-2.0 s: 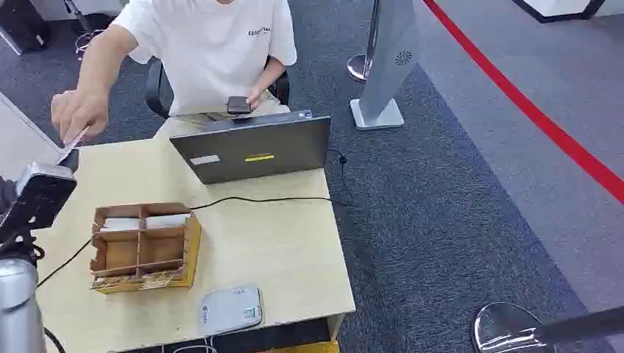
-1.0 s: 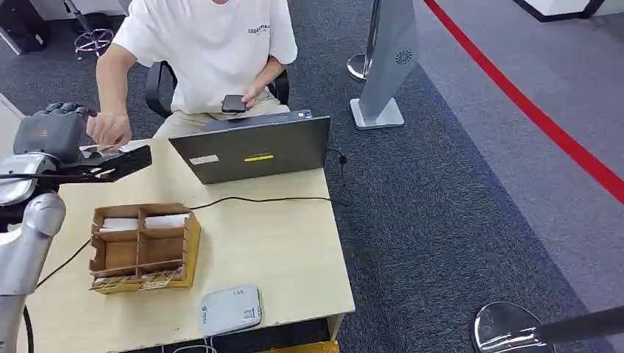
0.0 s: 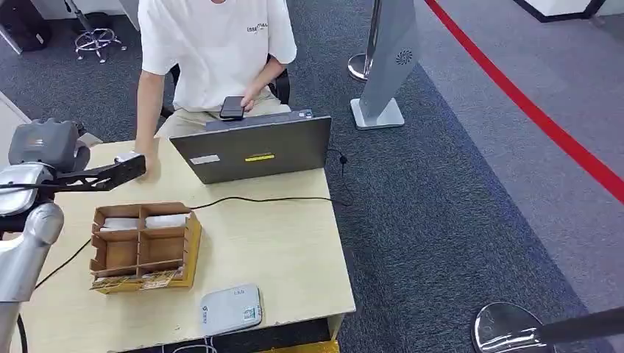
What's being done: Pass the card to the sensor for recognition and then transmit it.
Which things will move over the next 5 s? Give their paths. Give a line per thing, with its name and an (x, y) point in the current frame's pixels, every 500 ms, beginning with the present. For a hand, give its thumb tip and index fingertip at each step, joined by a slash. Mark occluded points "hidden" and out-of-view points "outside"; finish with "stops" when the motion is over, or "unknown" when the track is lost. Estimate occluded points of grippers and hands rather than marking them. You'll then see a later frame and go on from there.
white ID card: (86, 140) (88, 140) (90, 140) (147, 163) (207, 196) (217, 235) (215, 277) (214, 288) (213, 296) (214, 303) (213, 314)
robot hand: (84, 144)/(82, 130) (86, 144)/(83, 130) (88, 145)/(85, 130) (154, 166)/(155, 154) (206, 198)/(206, 187) (218, 236)/(218, 227) (217, 278)/(217, 269) (218, 288)/(217, 279) (217, 296)/(217, 288) (218, 303)/(217, 294) (215, 315)/(214, 304)

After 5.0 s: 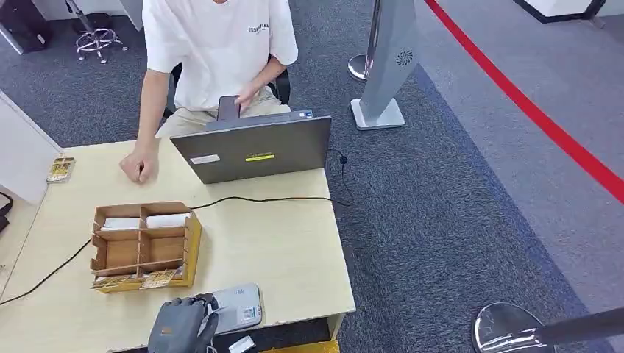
white ID card: (213, 314) (205, 301) (184, 268) (154, 208) (36, 107) (0, 82) (3, 84) (6, 90) (19, 96) (87, 129) (144, 154)
robot hand: (215, 315)/(214, 304) (208, 301)/(207, 291) (191, 266)/(190, 256) (158, 209)/(155, 199) (35, 119)/(30, 106) outside outside (3, 104)/(0, 84) (20, 116)/(15, 83) (83, 169)/(79, 124) (143, 223)/(137, 171)
human hand on the left: (143, 180)/(136, 180) (143, 180)/(136, 180) (143, 180)/(136, 180) (143, 180)/(136, 180) (141, 181)/(133, 180) (44, 130)/(49, 147) (0, 56)/(3, 75) (3, 76)/(5, 94) (19, 89)/(18, 108) (78, 122)/(82, 138) (126, 153)/(136, 163)

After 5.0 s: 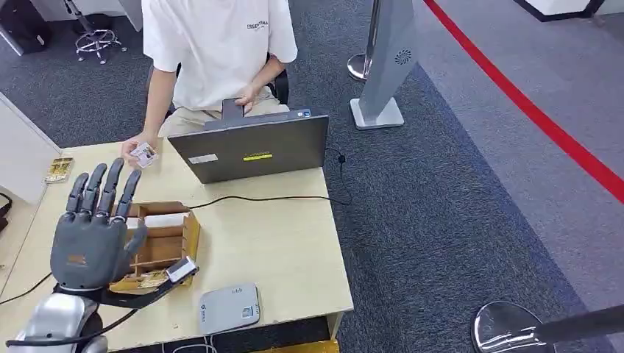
white ID card: (144, 154) (146, 151) (154, 161) (163, 158) (169, 155) (163, 147) (166, 148) stops
robot hand: (143, 223)/(137, 171) (164, 265)/(159, 209) (170, 283)/(165, 224) (170, 291)/(164, 232) (171, 302)/(163, 243) (167, 309)/(160, 249) (166, 309)/(159, 249) (161, 307)/(154, 248) (156, 305)/(149, 246) (152, 299)/(143, 241) (151, 299)/(140, 241)
human hand on the left: (126, 153)/(136, 163) (139, 156)/(136, 163) (144, 153)/(141, 161) (152, 155)/(149, 162) (157, 157)/(153, 164) (156, 151)/(159, 160) (159, 151)/(163, 160) stops

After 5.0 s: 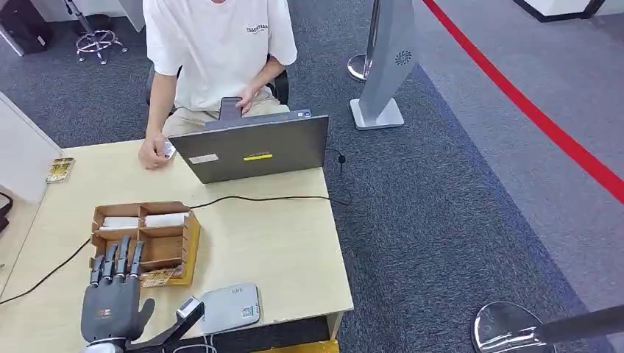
yellow printed card: (156, 278) (156, 278) (156, 278) (156, 278) (156, 278) (160, 275) (163, 269) (163, 259) (158, 255) hidden (47, 124)
robot hand: (151, 299)/(140, 241) (146, 300)/(137, 242) (148, 297)/(137, 240) (152, 293)/(140, 236) (155, 288)/(143, 231) (155, 280)/(147, 251) (156, 272)/(155, 259) (155, 264)/(154, 252) (146, 243)/(144, 231) (110, 179)/(110, 169) (59, 144)/(58, 133)
human hand on the left: (161, 153)/(164, 161) (161, 153)/(164, 161) (161, 153)/(164, 161) (161, 153)/(164, 161) (161, 153)/(164, 161) (162, 153)/(165, 162) (166, 157)/(167, 165) (162, 156)/(164, 165) (149, 154)/(146, 170) (117, 134)/(112, 165) (66, 121)/(66, 140)

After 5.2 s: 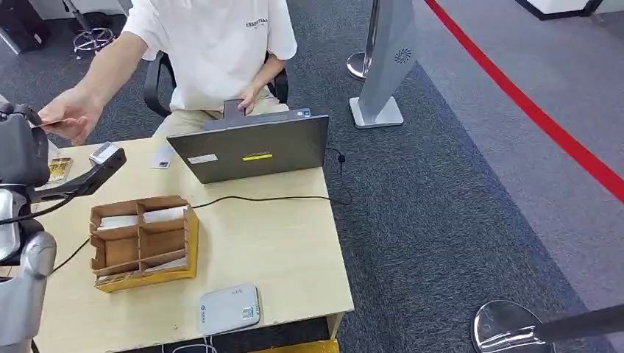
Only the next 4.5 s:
yellow printed card: (47, 124) (120, 168) (153, 203) (159, 233) (165, 262) (161, 273) stops
human hand on the left: (46, 116)/(47, 130) (114, 160)/(104, 174) (143, 183)/(130, 198) (145, 193)/(136, 210) (147, 203)/(141, 221) (155, 199)/(144, 223) (148, 144)/(137, 156) (152, 134)/(142, 141) (159, 139)/(149, 142) (164, 142)/(154, 143)

